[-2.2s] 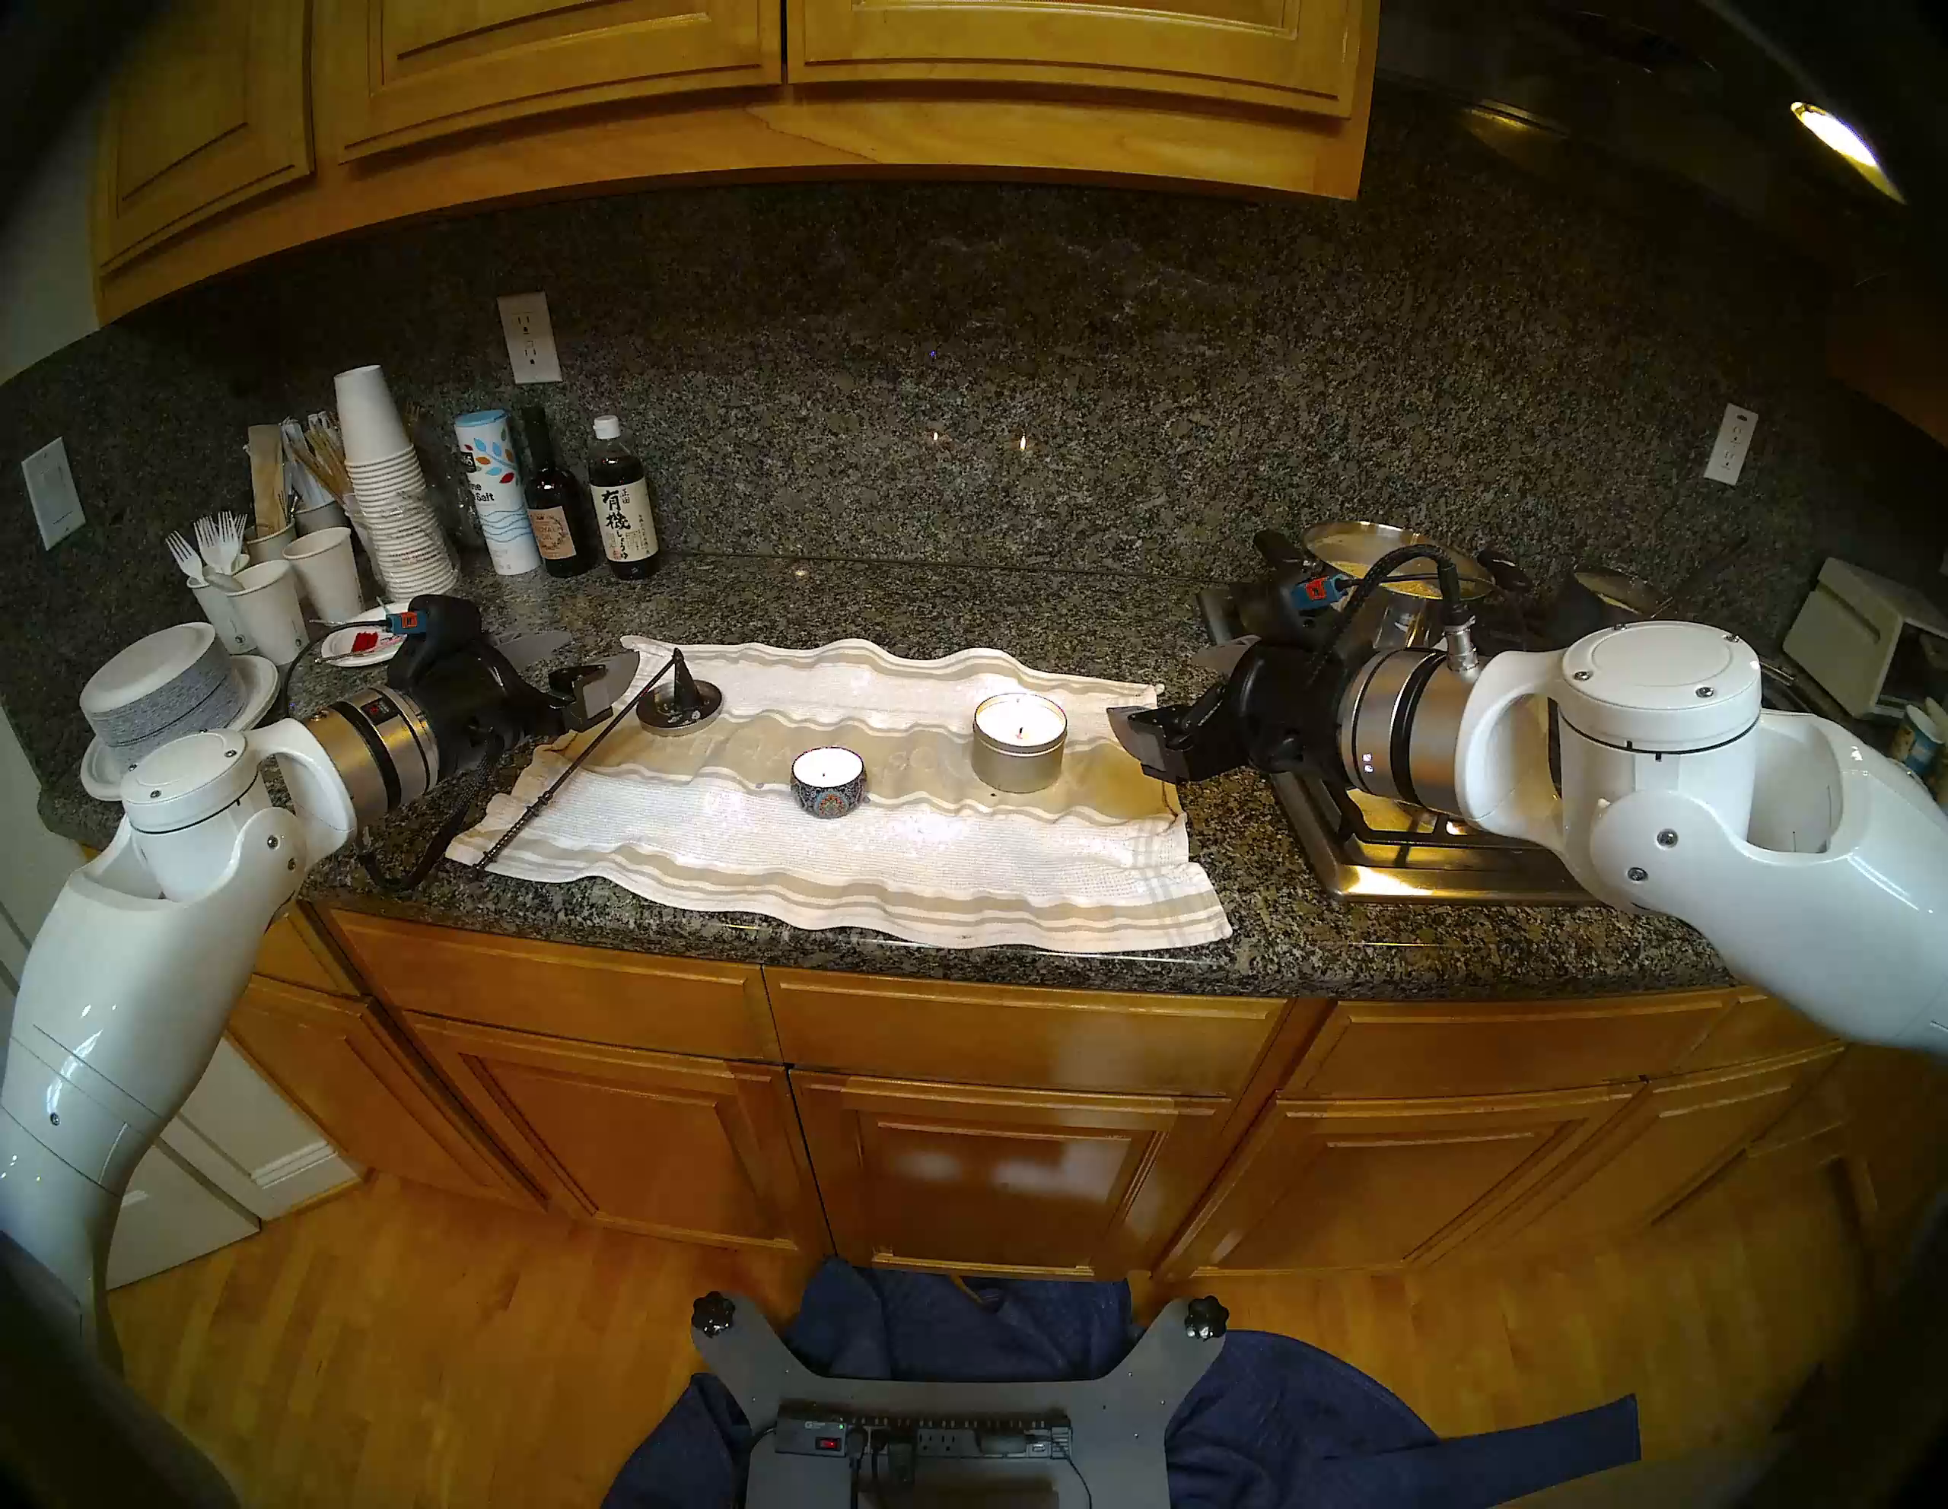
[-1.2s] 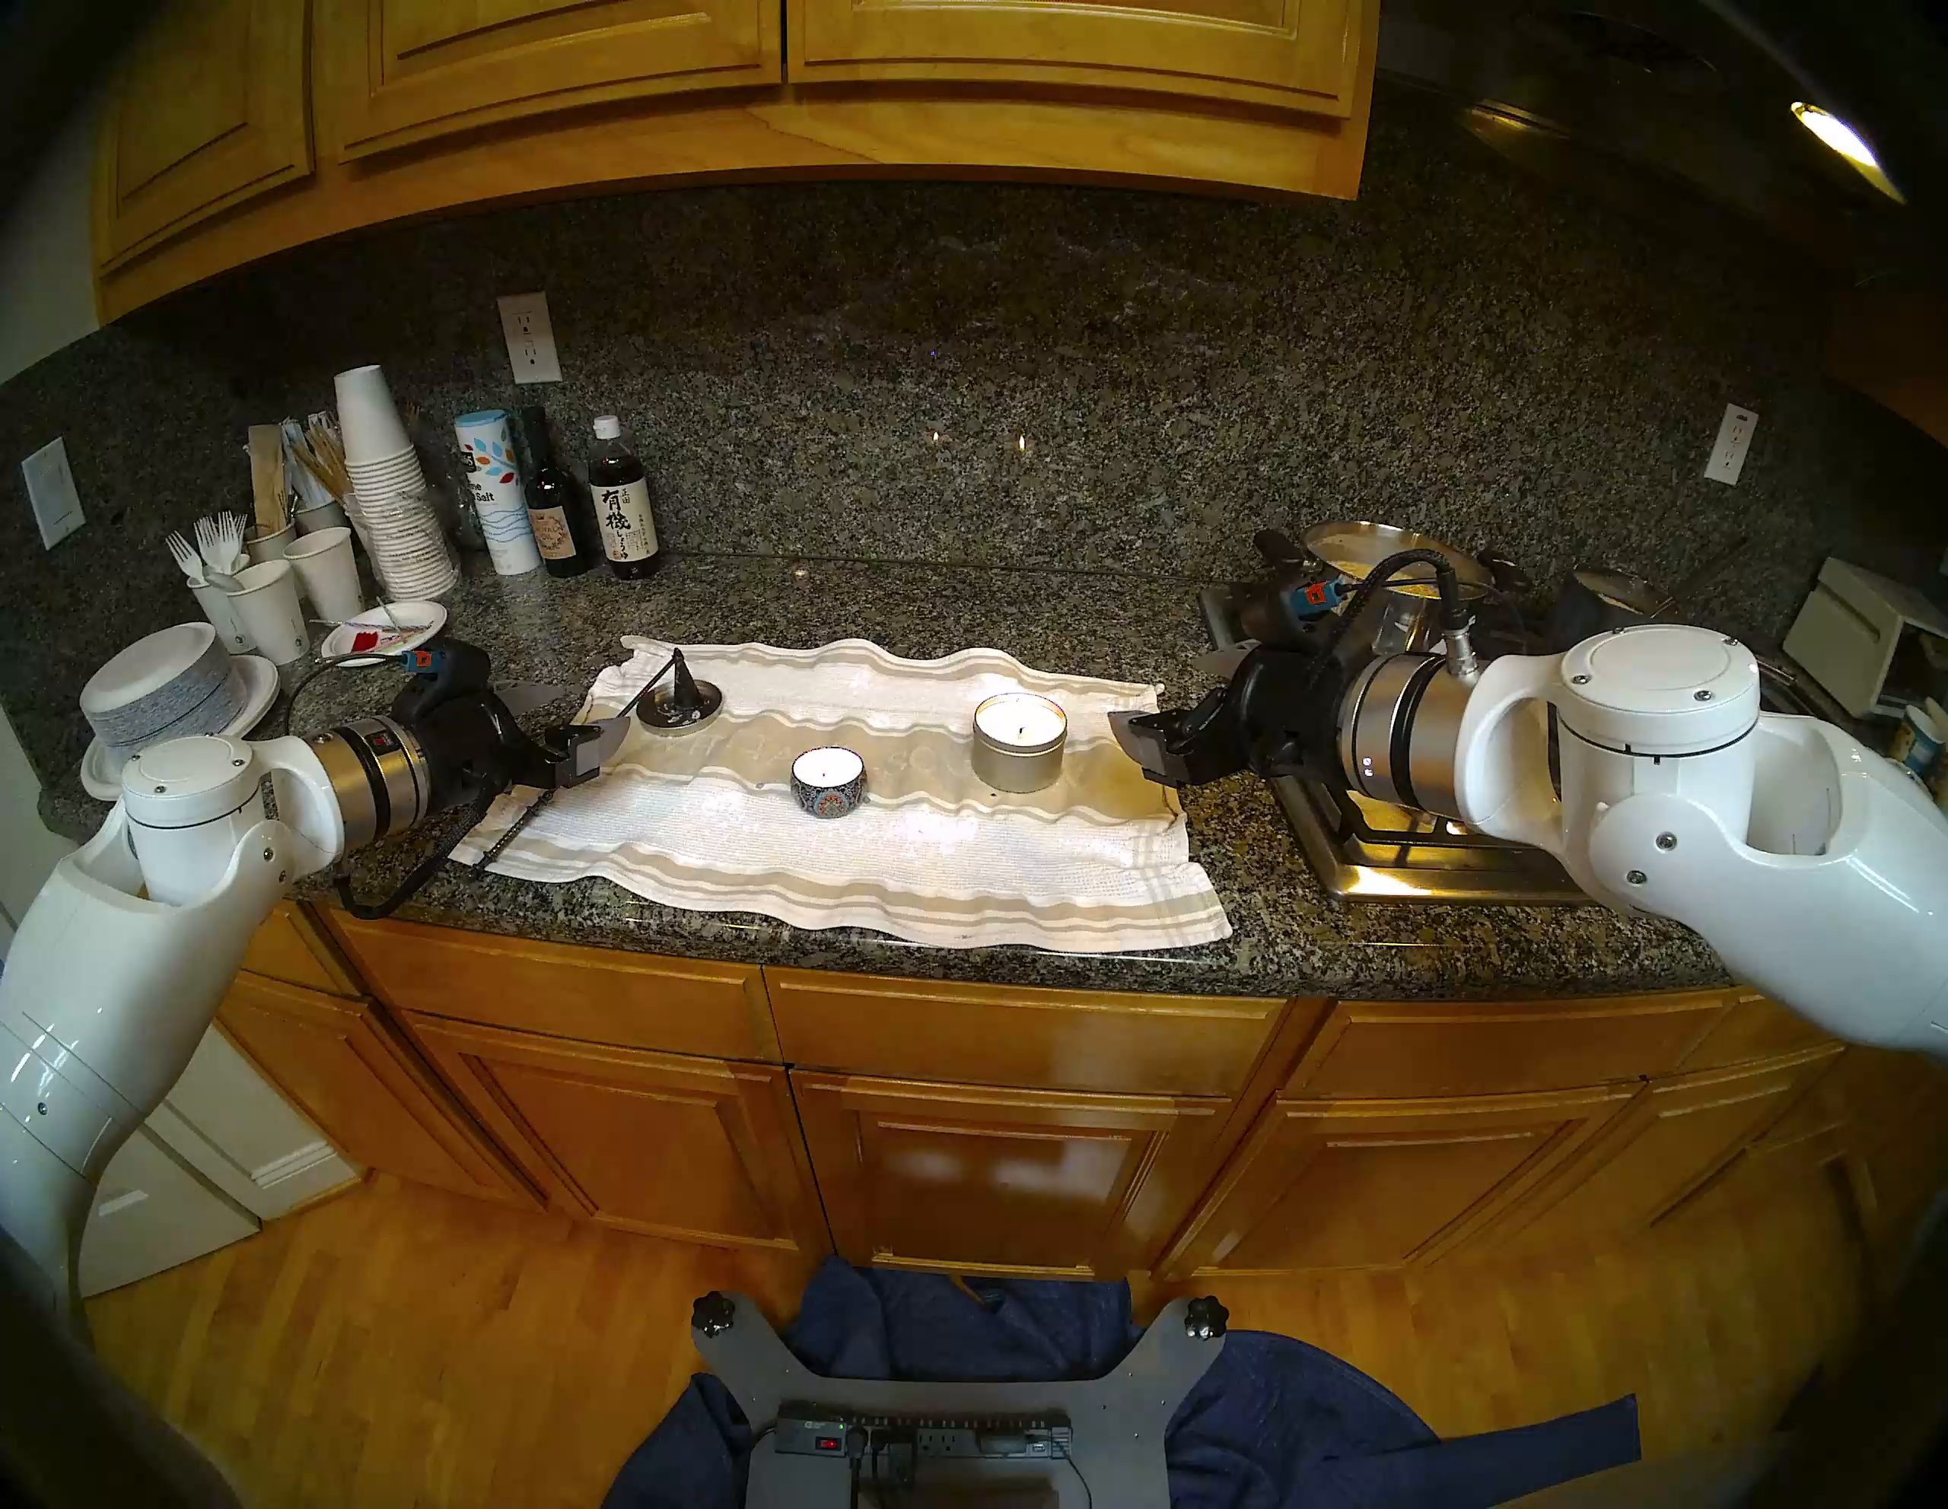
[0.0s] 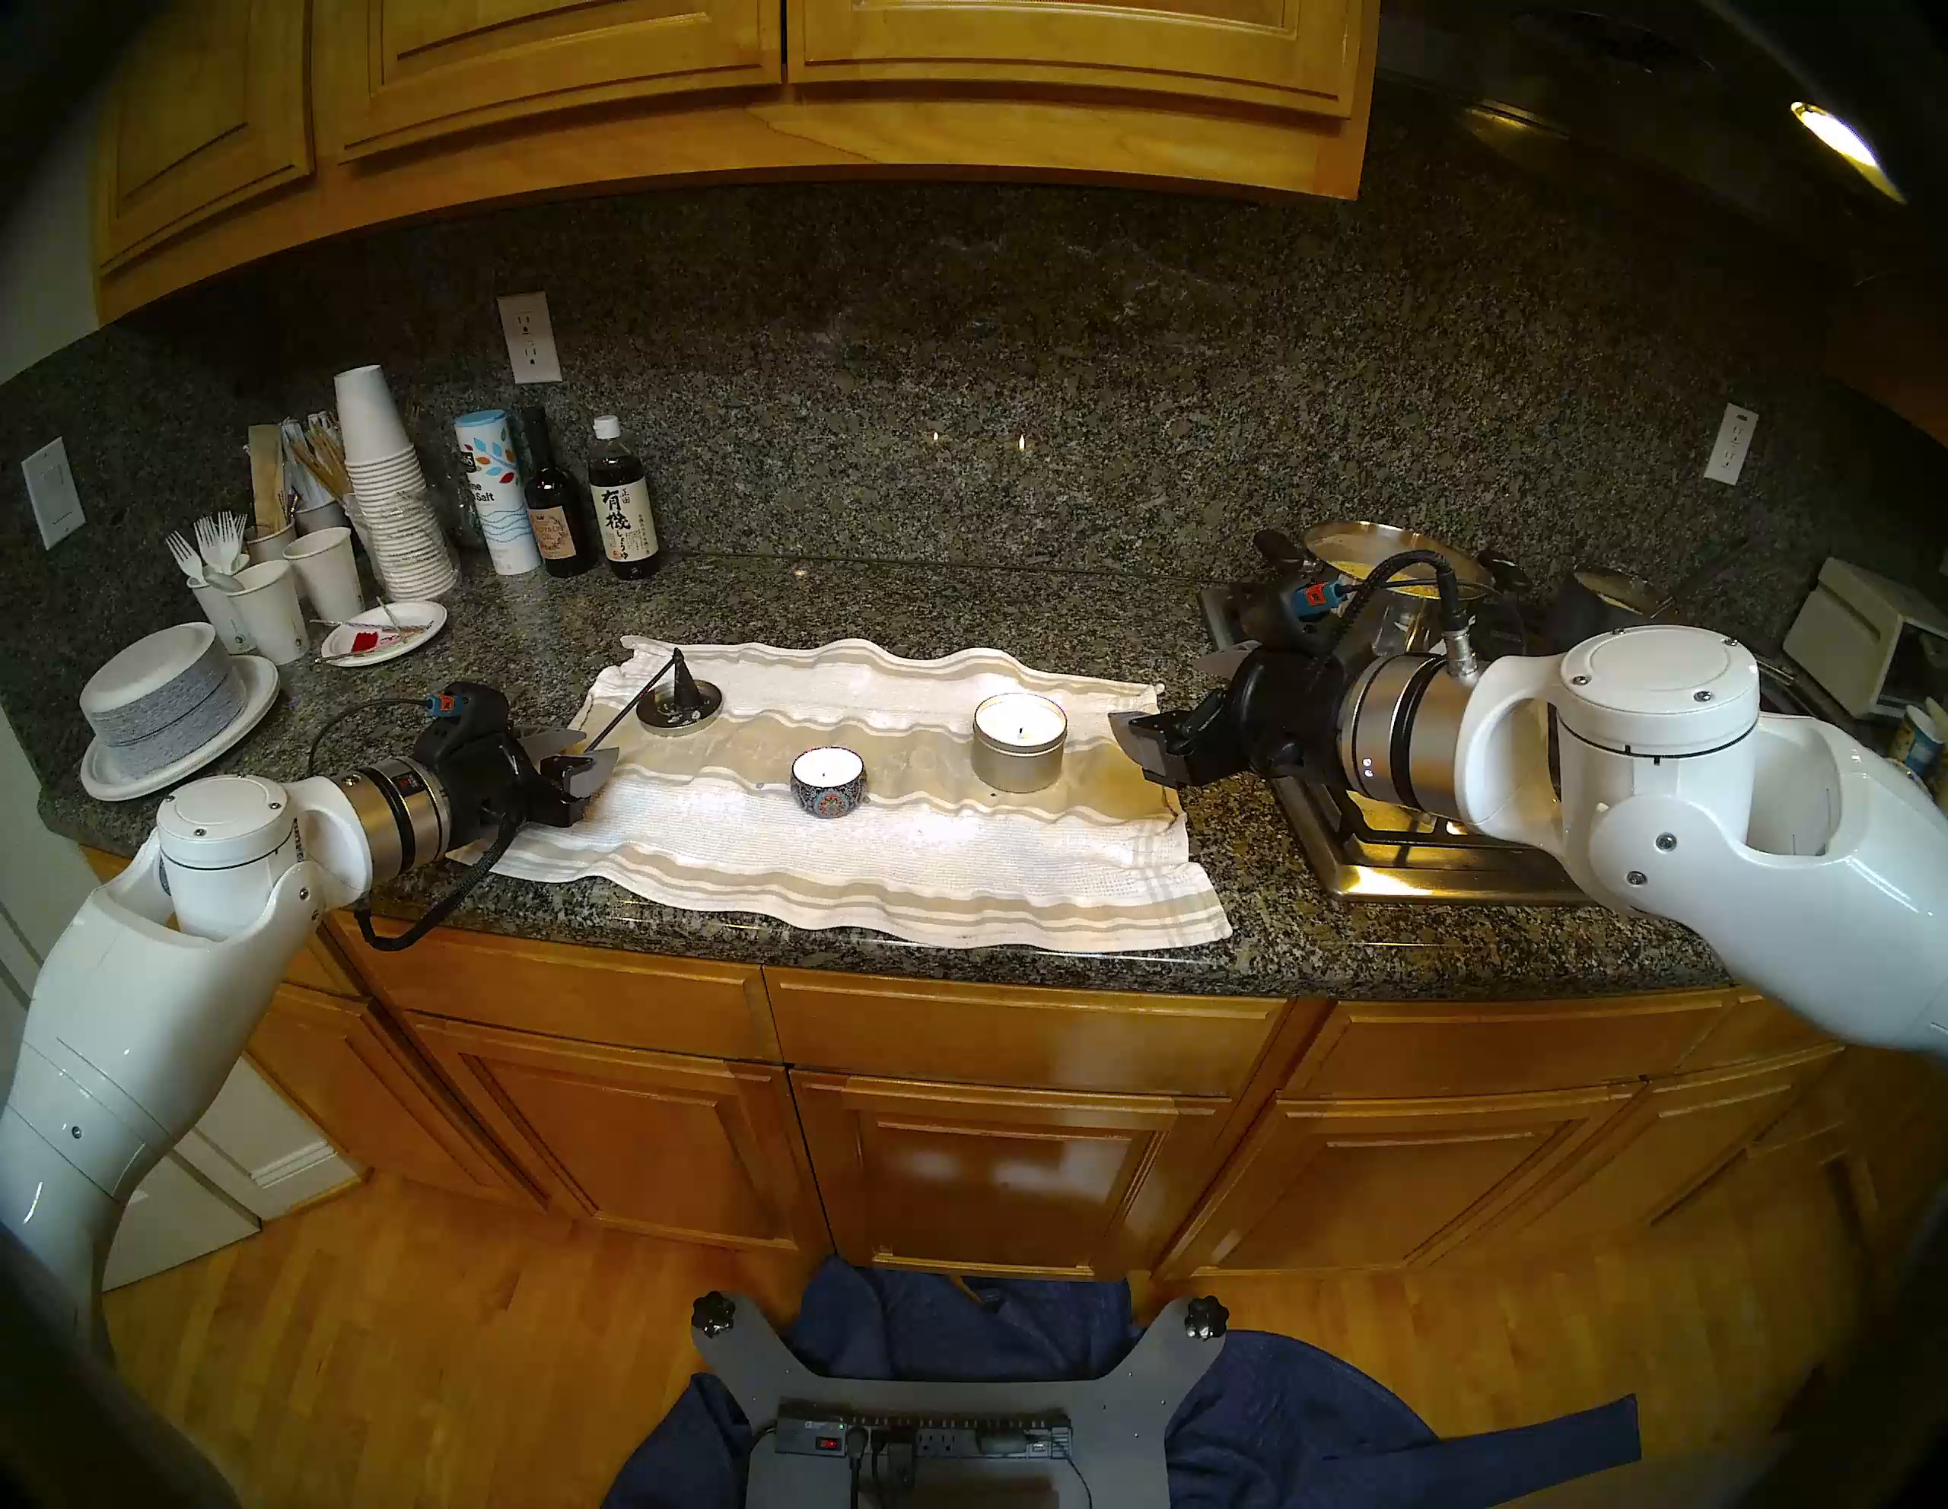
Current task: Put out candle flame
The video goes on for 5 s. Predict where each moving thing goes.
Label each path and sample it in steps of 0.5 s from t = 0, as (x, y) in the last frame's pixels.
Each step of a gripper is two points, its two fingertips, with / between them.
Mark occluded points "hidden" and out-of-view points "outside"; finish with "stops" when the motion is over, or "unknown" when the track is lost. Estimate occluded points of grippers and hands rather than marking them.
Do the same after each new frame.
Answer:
black long-handled candle snuffer: (594, 748) (594, 748) (594, 748) (594, 741) (604, 719) (624, 697) (633, 697) (648, 733) (667, 764) (685, 796) (694, 809)
robot's left gripper: (547, 740)/(587, 760) (553, 746)/(579, 760) (557, 761)/(576, 771) (555, 751)/(557, 752) (564, 728)/(566, 729) (573, 710)/(575, 712) (573, 727)/(576, 730) (594, 762)/(596, 764) (613, 784)/(615, 787) (633, 814)/(635, 816) (646, 824)/(648, 827)

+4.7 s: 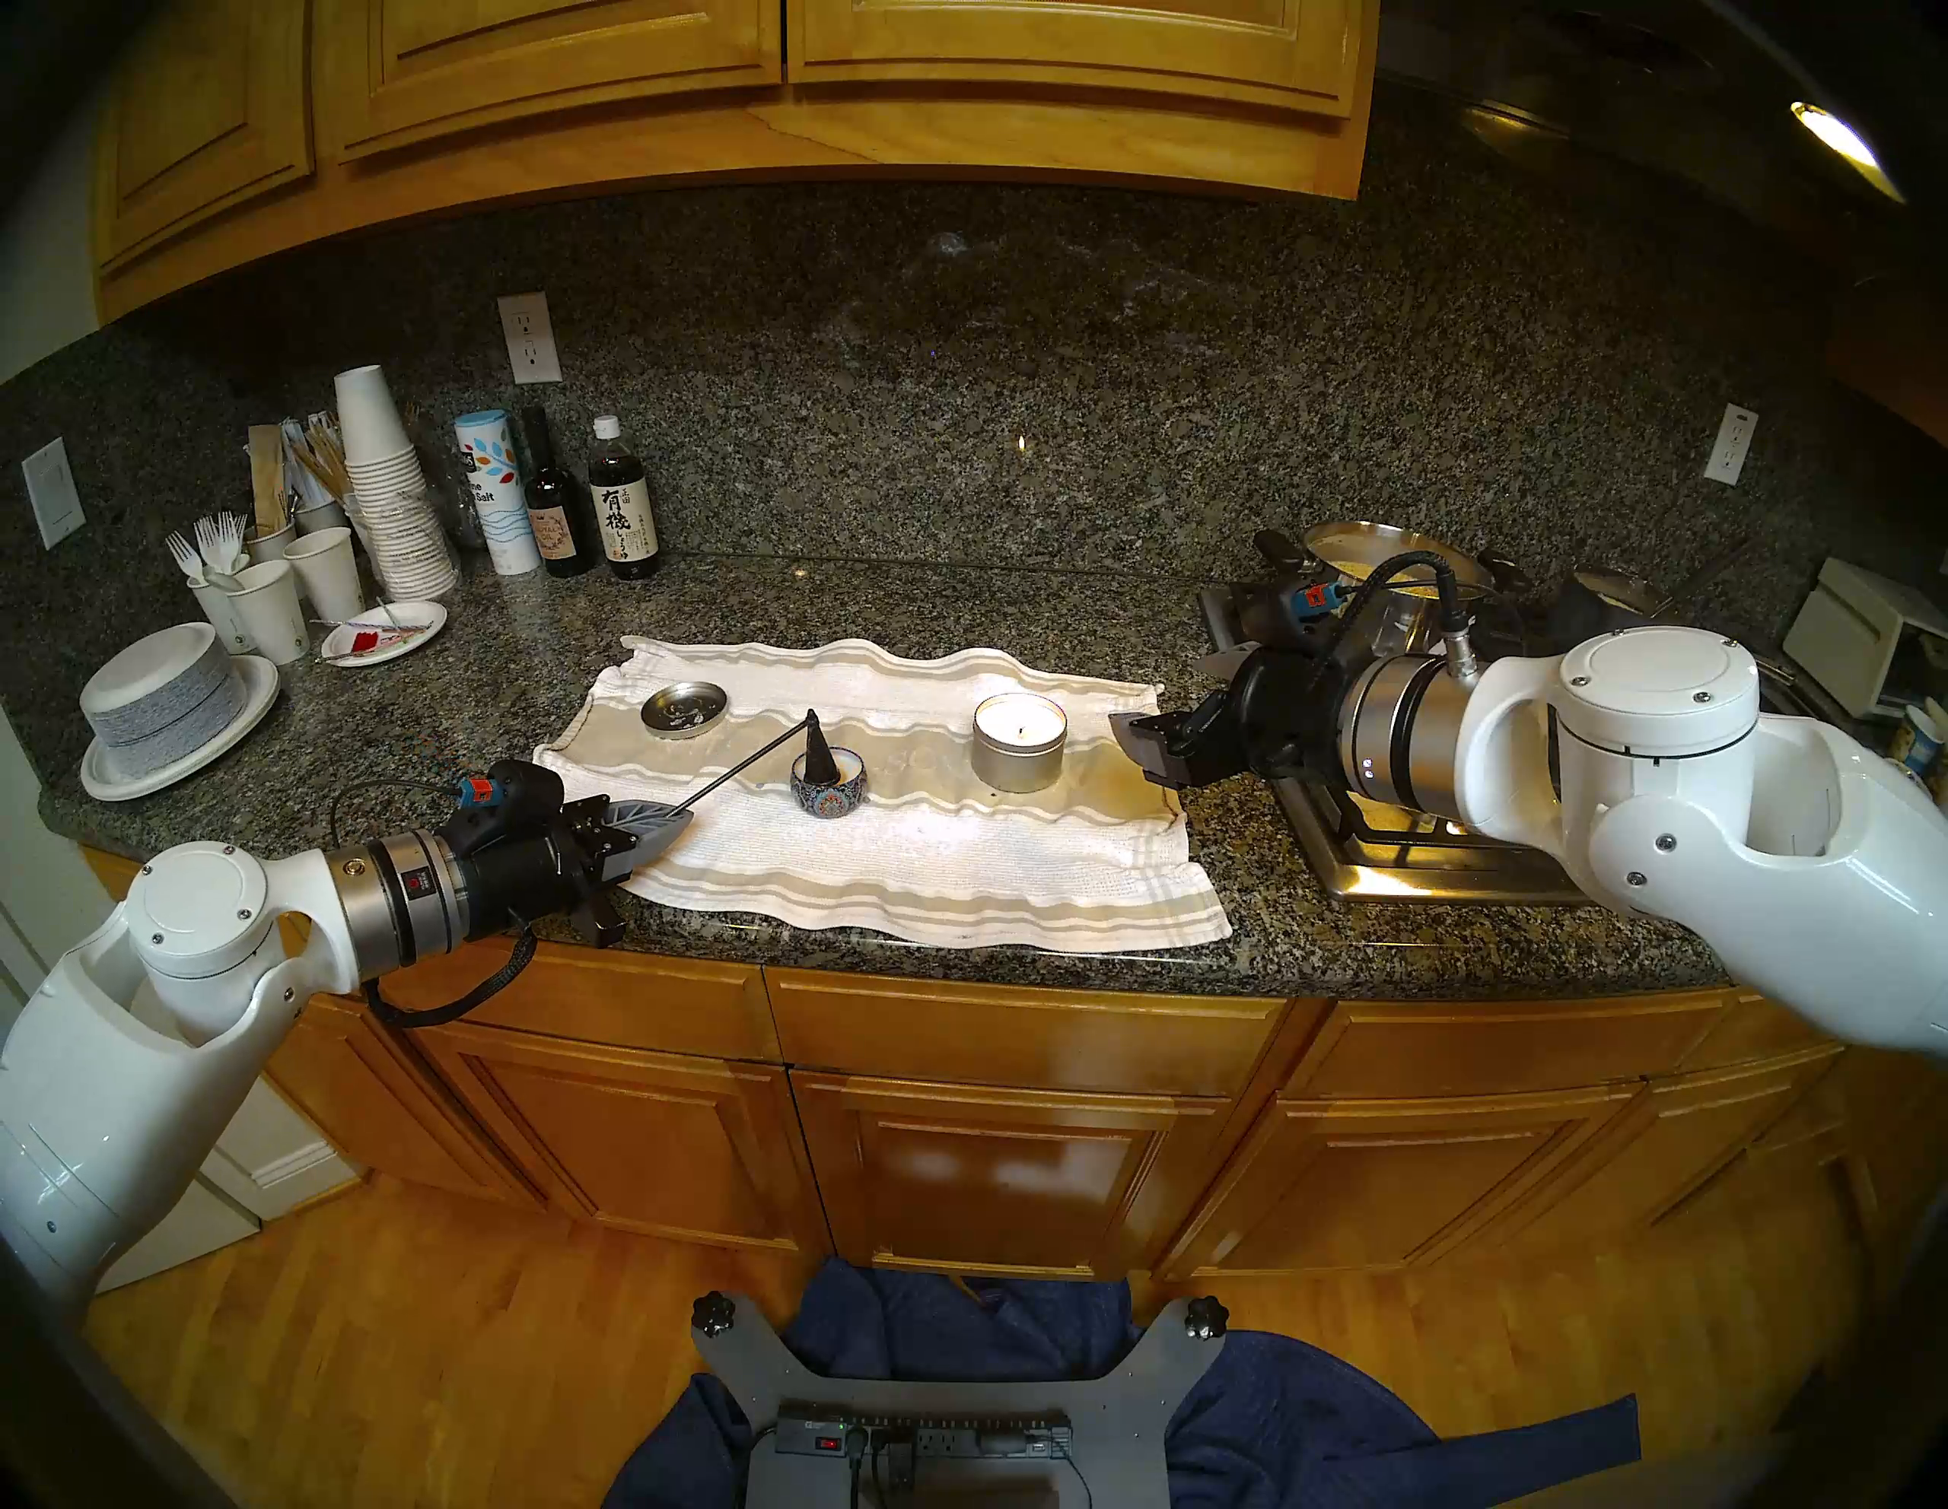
black long-handled candle snuffer: (694, 809) (694, 809) (694, 809) (694, 808) (696, 781) (715, 763) (746, 748) (779, 734) (811, 720) (842, 712) (863, 701)
robot's left gripper: (642, 824)/(644, 827) (645, 823)/(647, 826) (644, 821)/(646, 824) (645, 820)/(647, 823) (641, 798)/(644, 801) (654, 771)/(656, 774) (698, 758)/(700, 760) (735, 741)/(737, 744) (762, 725)/(764, 728) (800, 725)/(802, 728) (821, 706)/(823, 709)

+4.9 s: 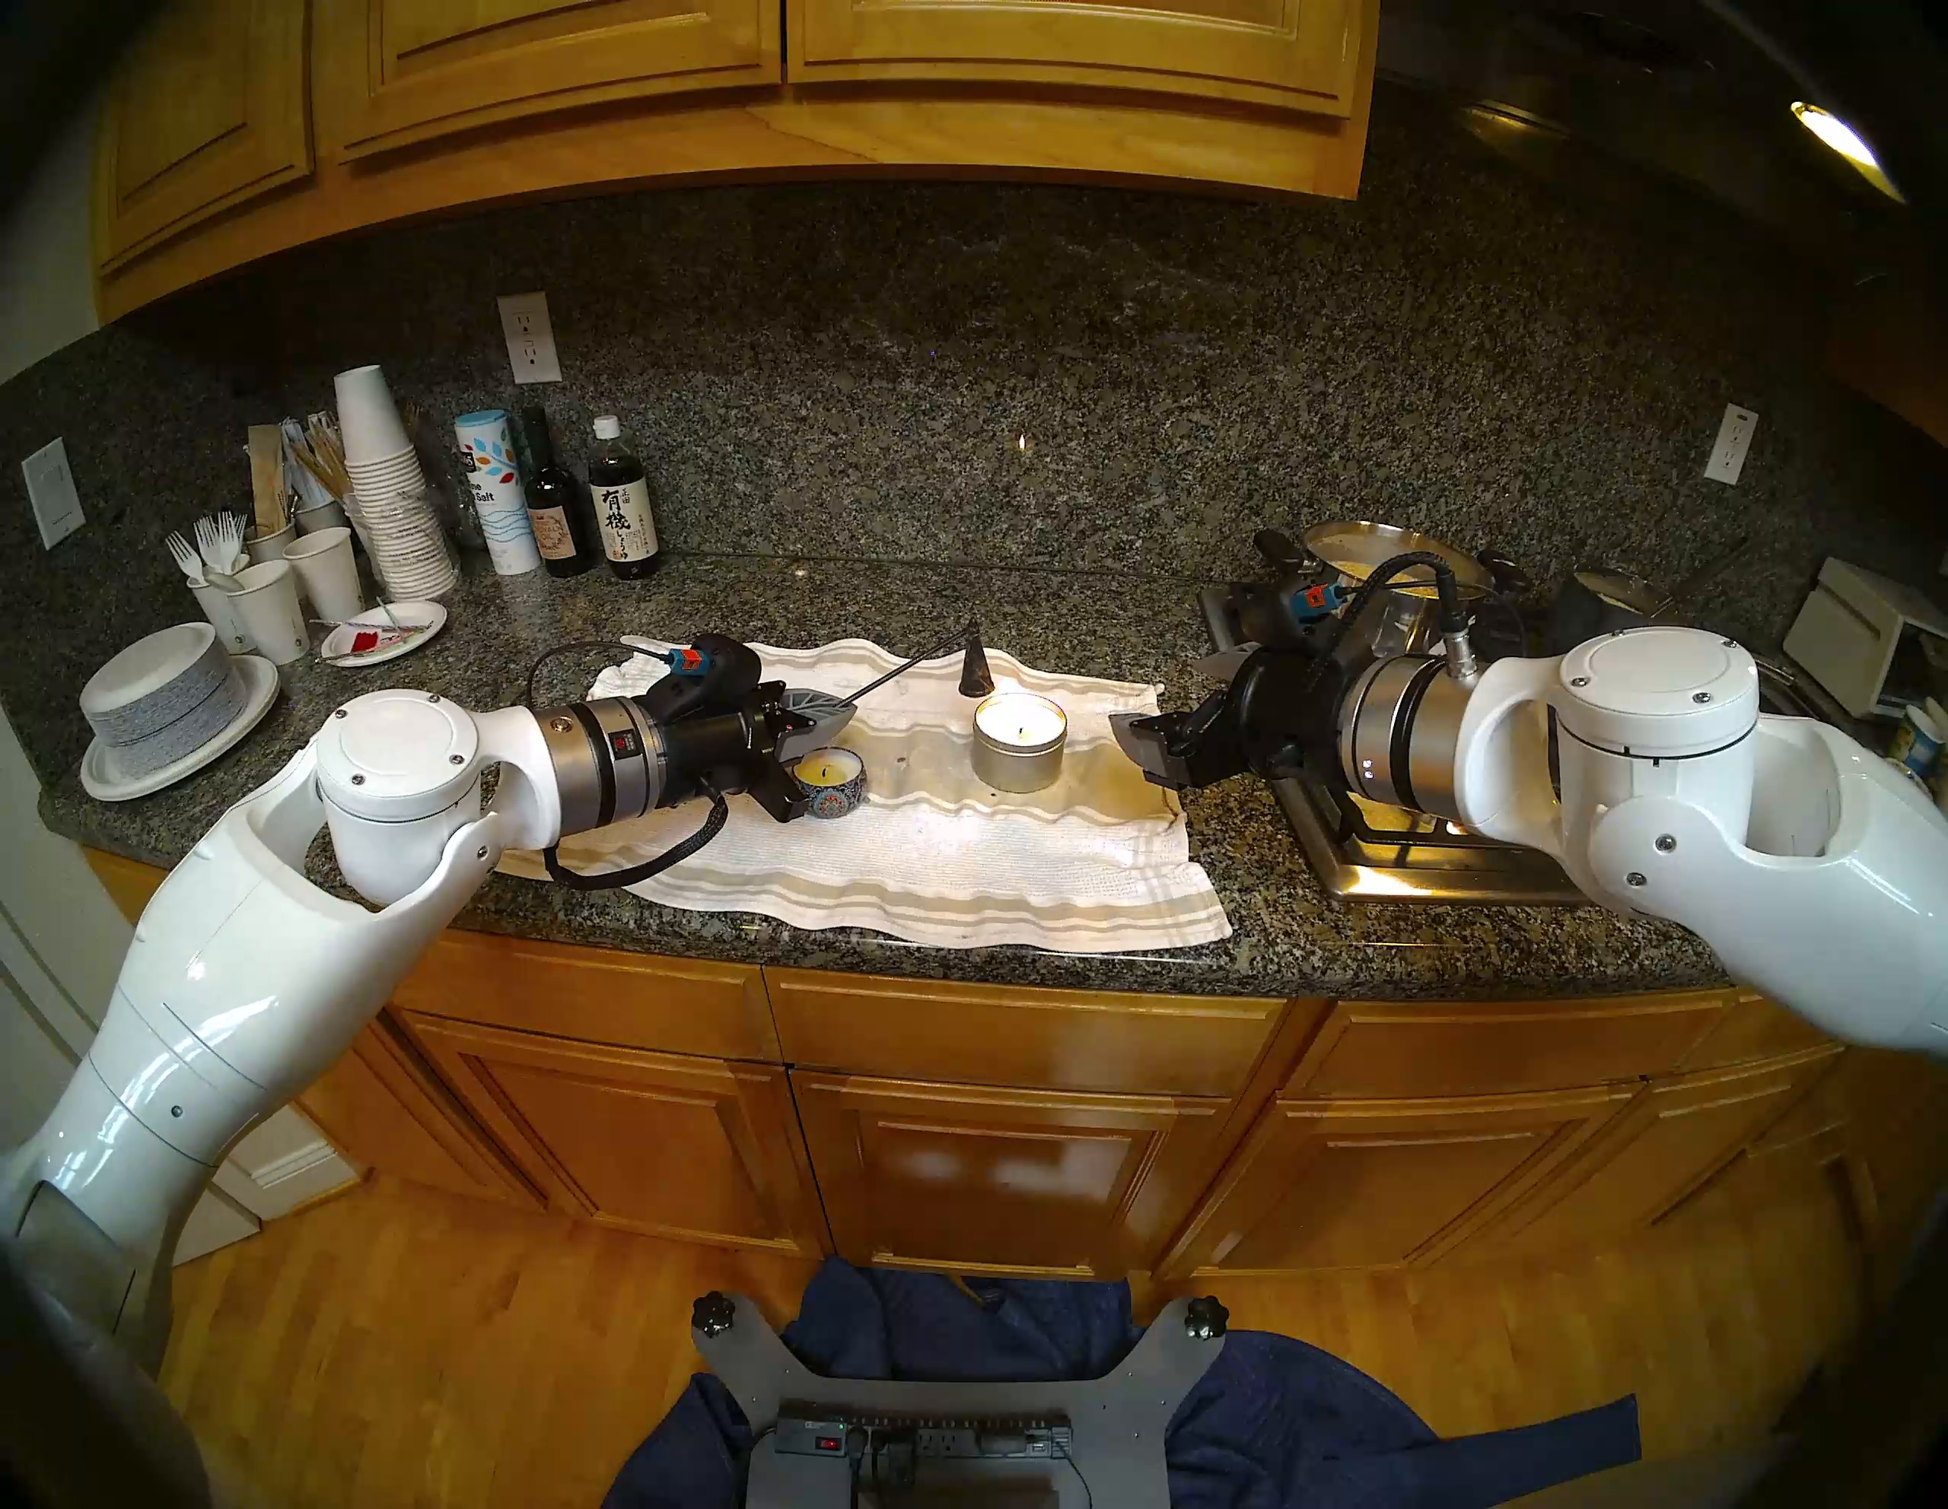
black long-handled candle snuffer: (855, 703) (883, 697) (891, 697) (899, 703) stops
robot's left gripper: (814, 710)/(816, 712) (836, 706)/(838, 709) (850, 707)/(852, 710) stops

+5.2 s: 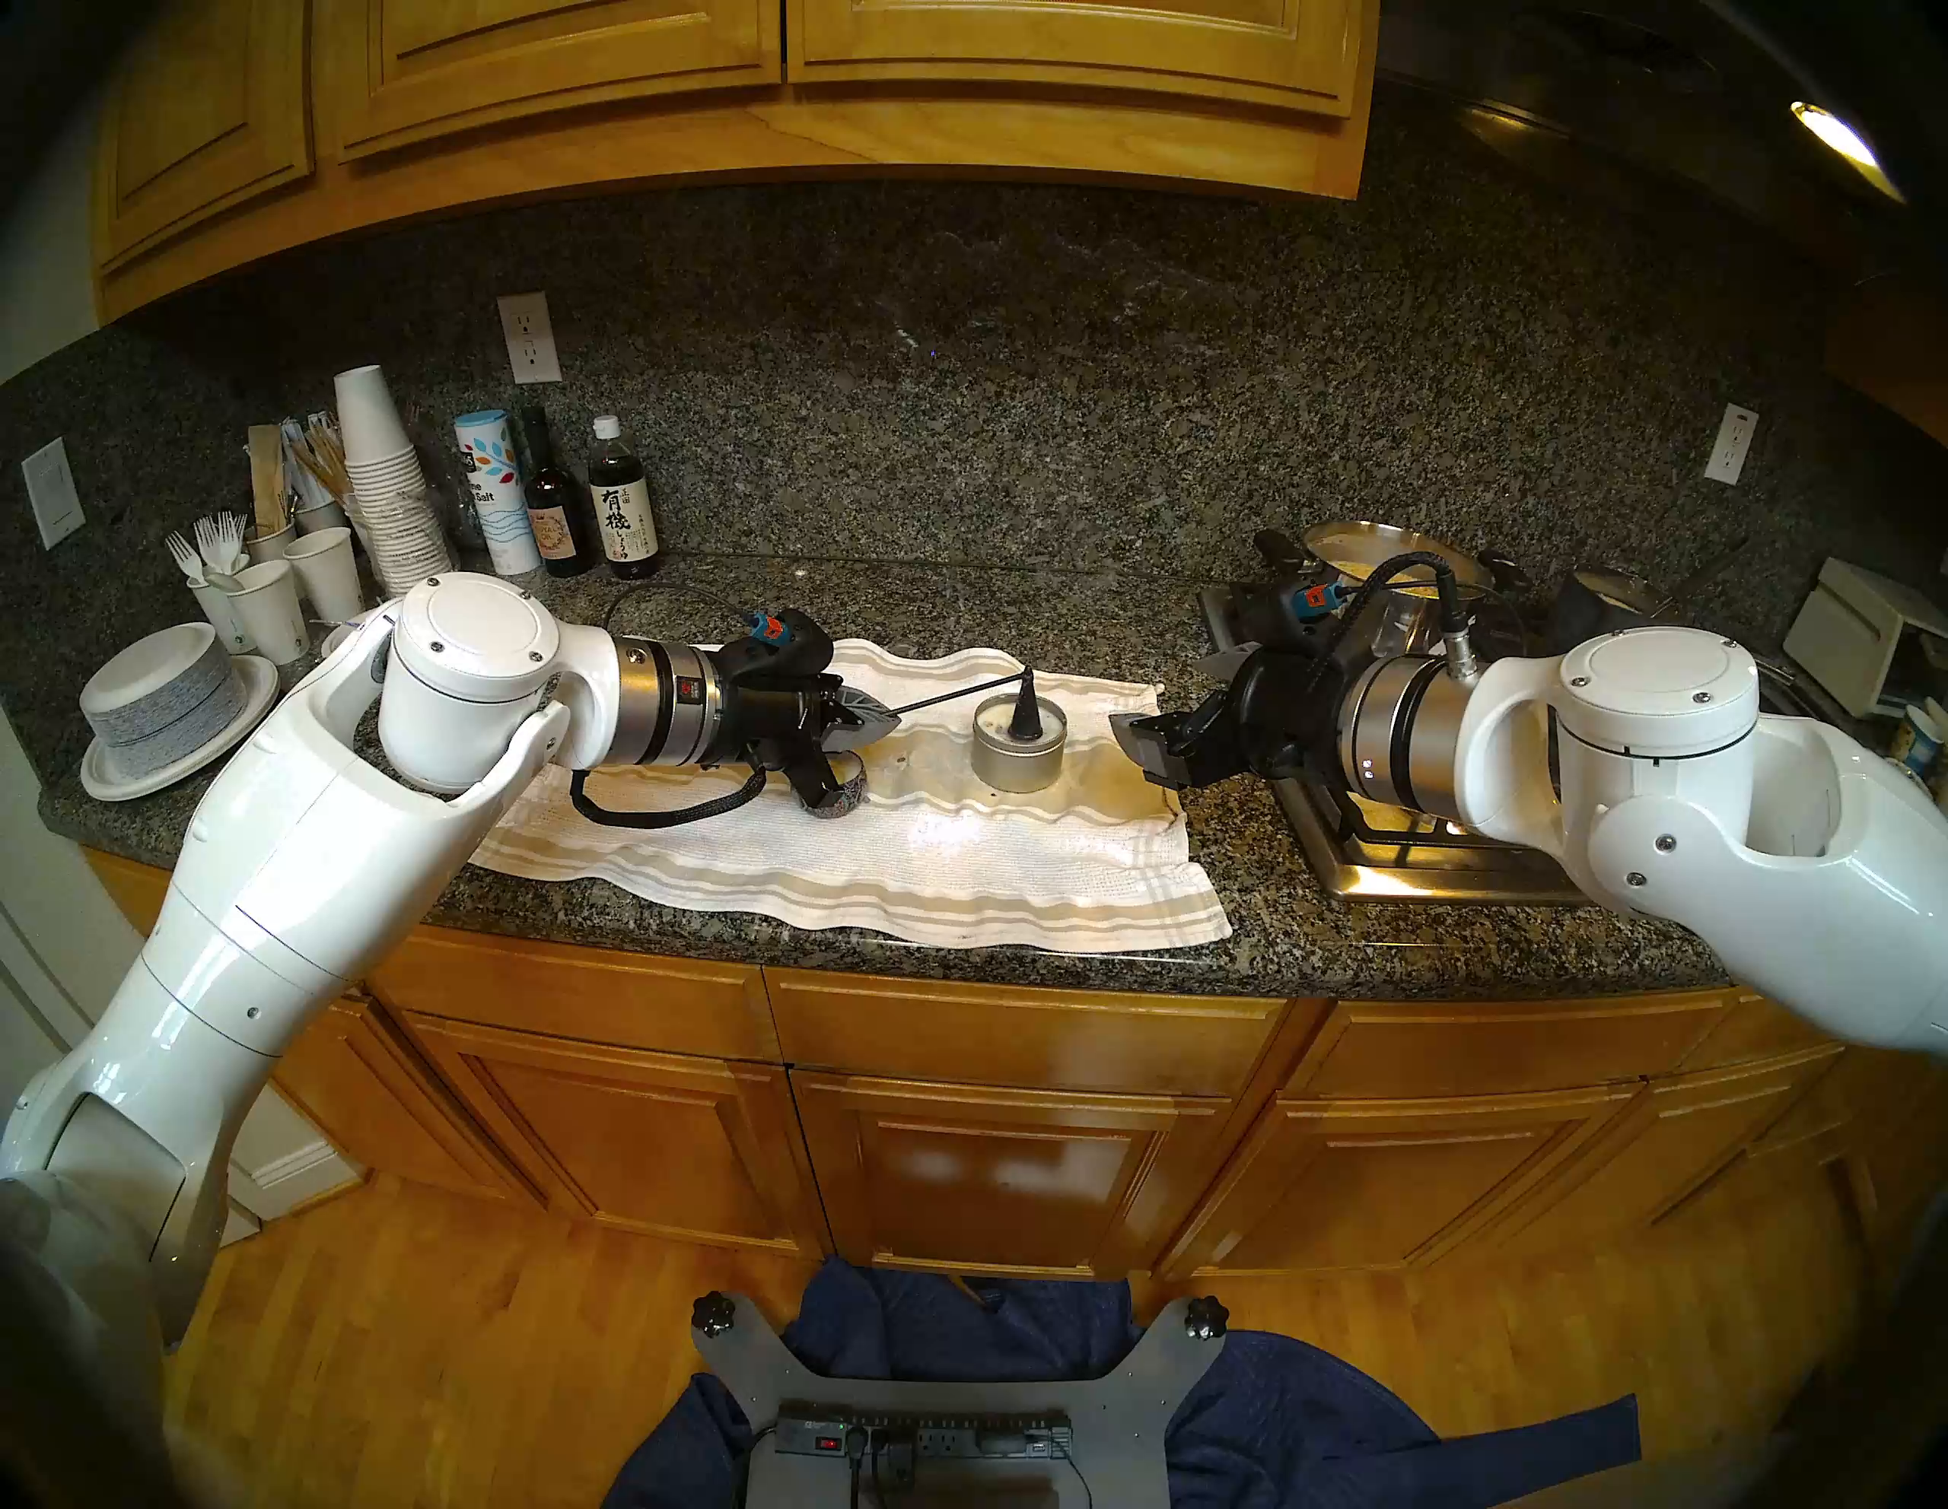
black long-handled candle snuffer: (904, 712) (904, 712) (903, 711) (901, 709) (901, 714) (903, 718) (904, 718) (904, 718) (904, 714) (894, 681) (853, 621)
robot's left gripper: (860, 712)/(861, 715) (858, 710)/(860, 713) (857, 673)/(859, 676) (859, 696)/(860, 699) (855, 718)/(857, 721) (861, 719)/(862, 722) (861, 718)/(862, 721) (861, 719)/(862, 722) (860, 719)/(861, 722) (859, 674)/(860, 676) (804, 616)/(806, 619)

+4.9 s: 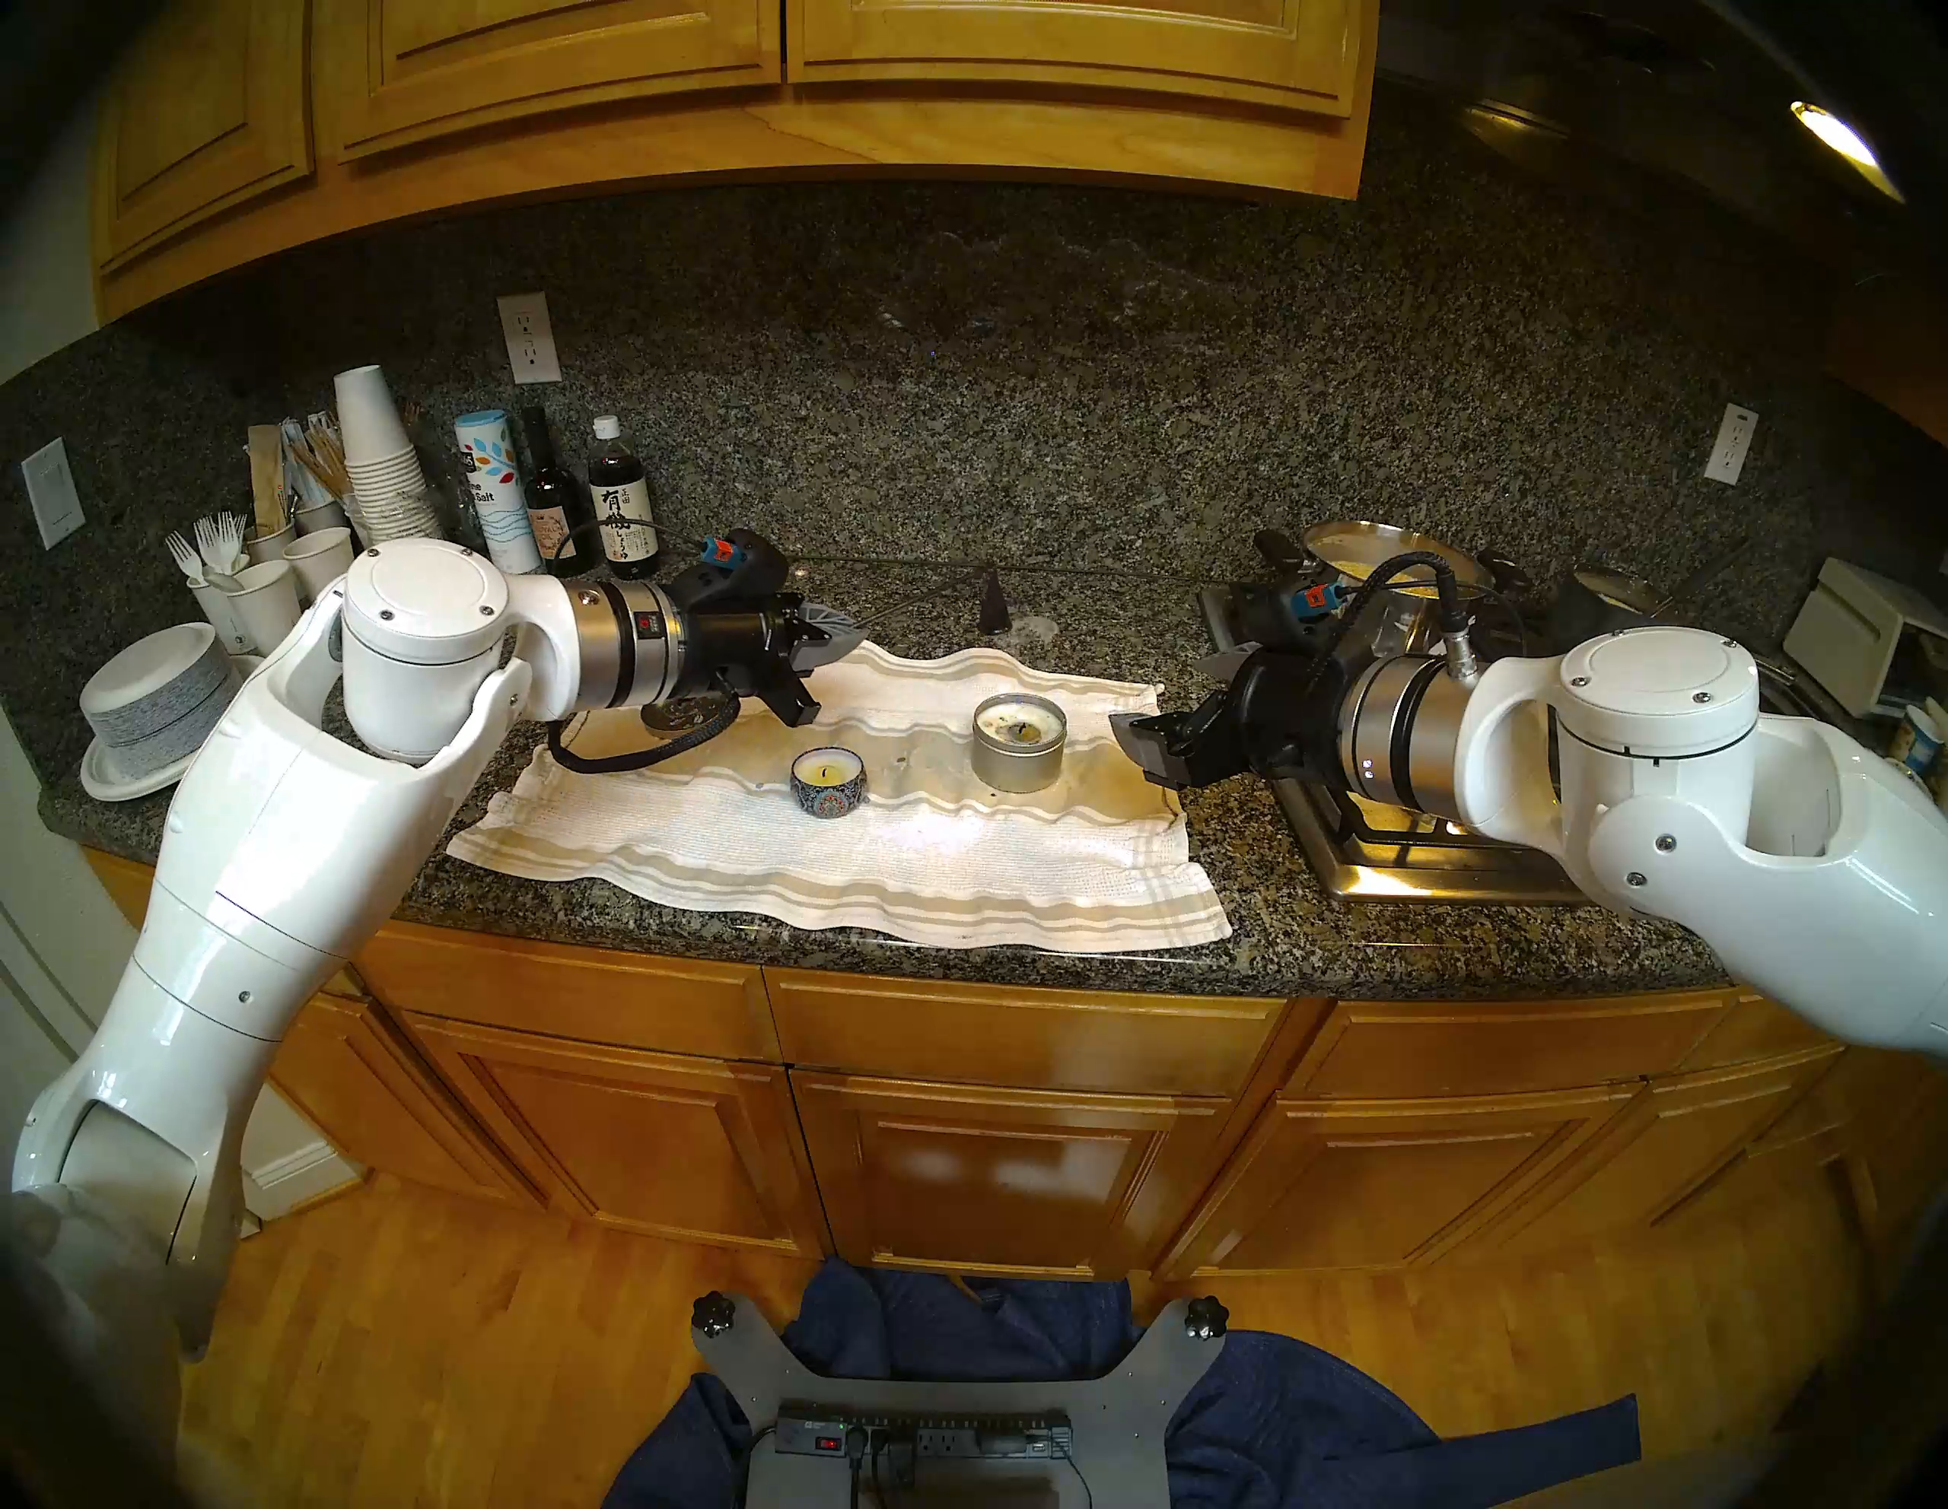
black long-handled candle snuffer: (873, 624) (773, 611) (645, 630) (587, 678) (570, 720) (575, 739) (577, 736) (578, 734) (578, 733) (586, 743) (588, 747)
robot's left gripper: (823, 625)/(825, 628) (722, 614)/(725, 617) (596, 631)/(599, 633) (523, 680)/(525, 683) (516, 723)/(518, 725) (532, 744)/(535, 746) (530, 725)/(533, 727) (540, 735)/(542, 737) (535, 734)/(537, 737) (551, 745)/(556, 749) (546, 734)/(558, 746)

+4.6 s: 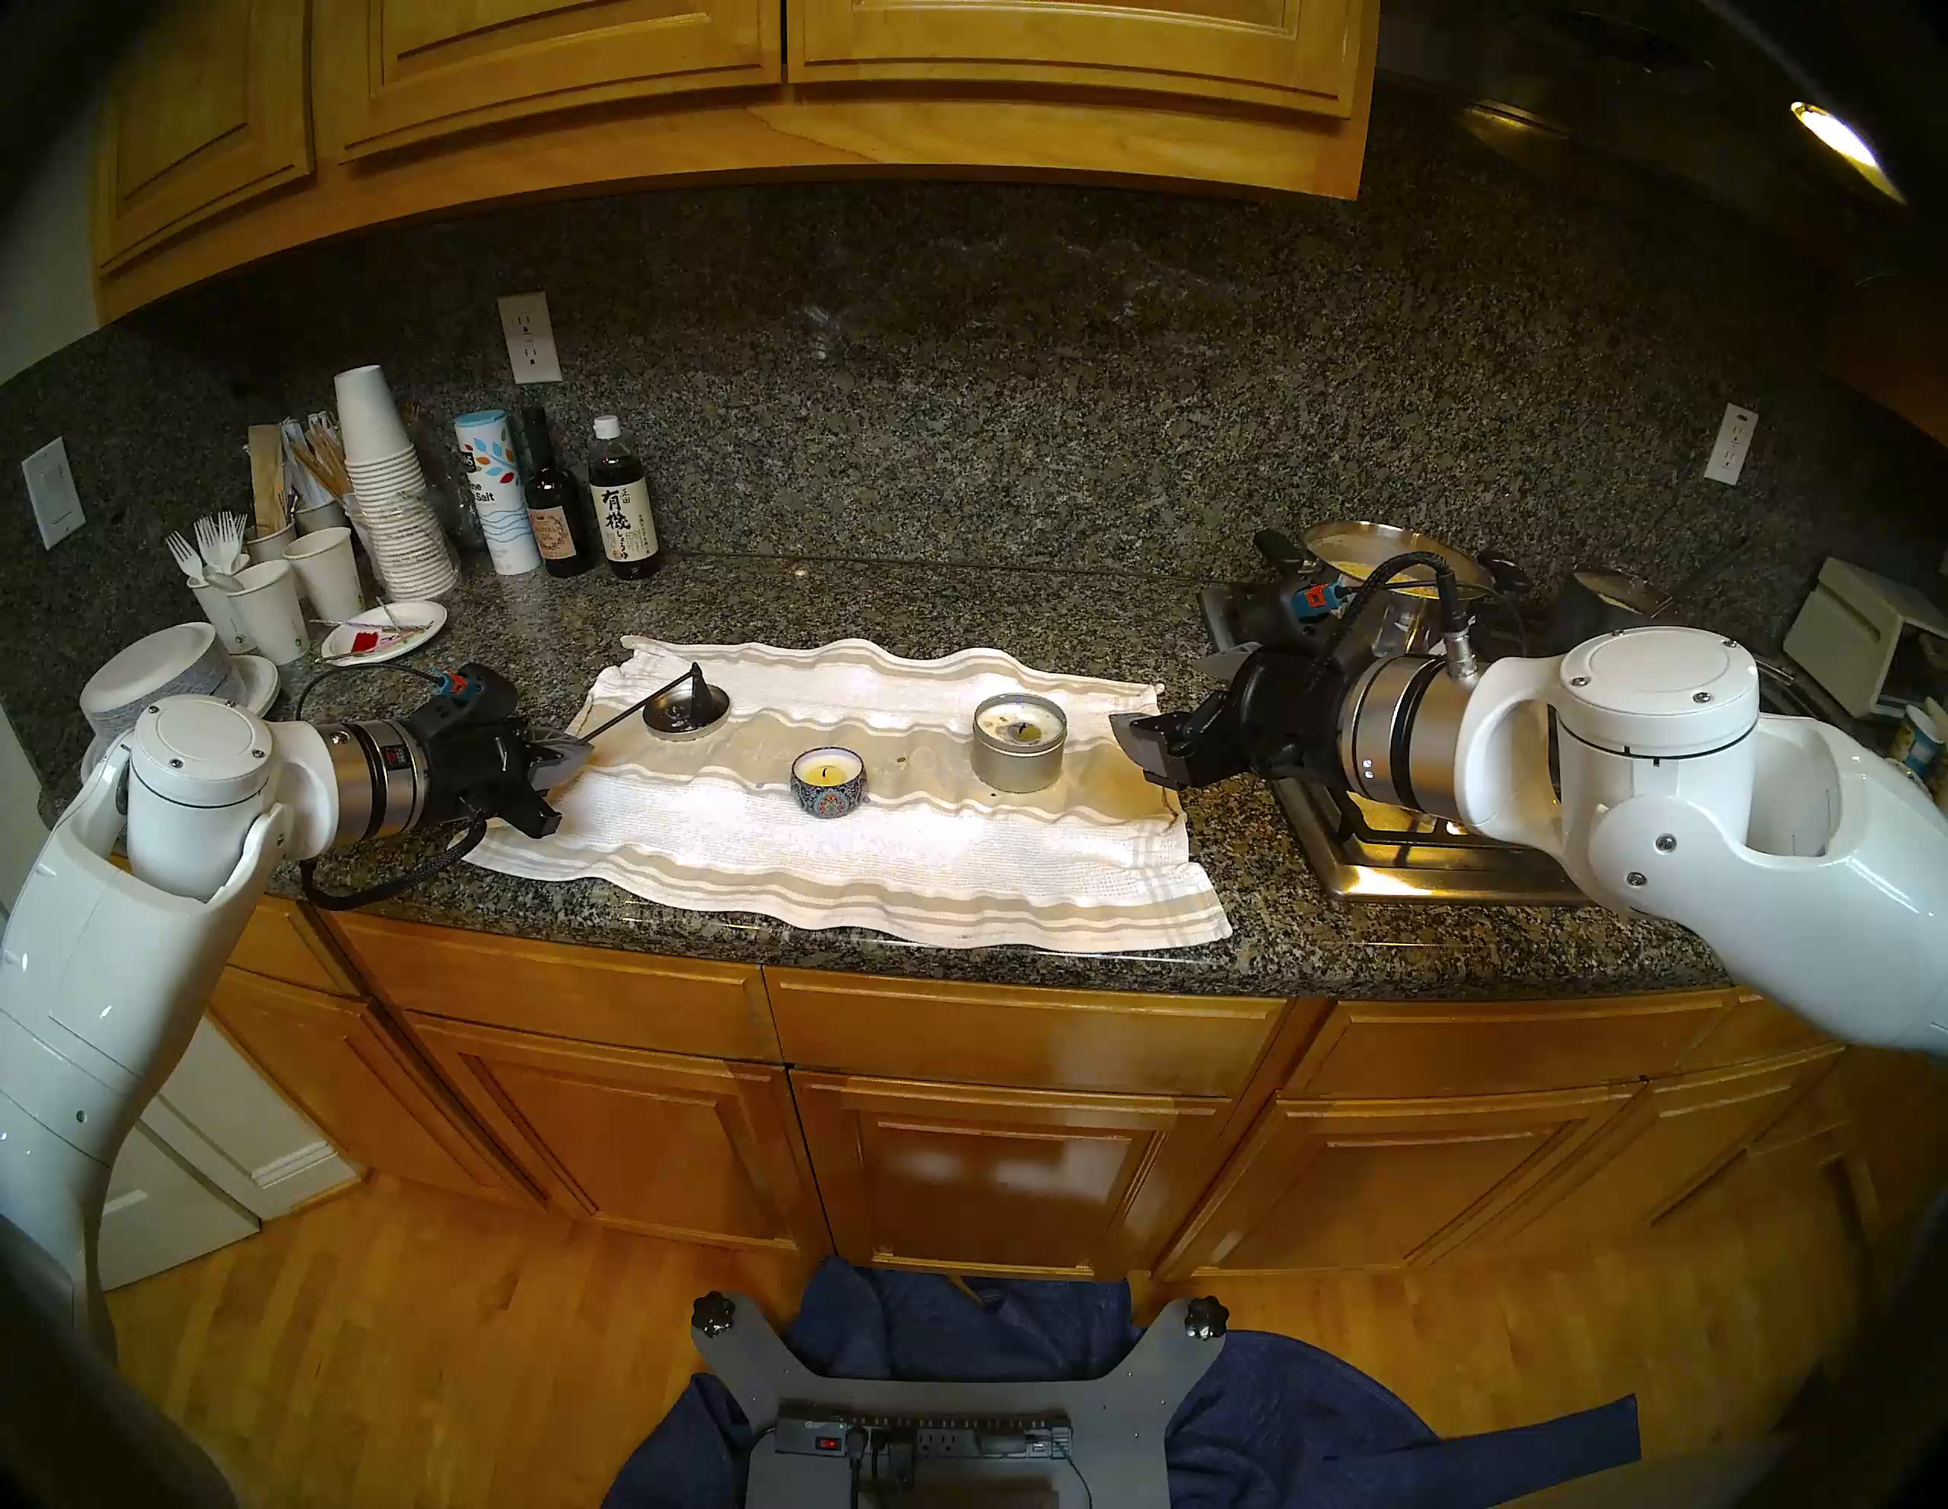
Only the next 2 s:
robot's left gripper: (553, 746)/(558, 751) (545, 731)/(558, 744) (500, 635)/(565, 688) (455, 537)/(531, 582) (454, 540)/(532, 581)

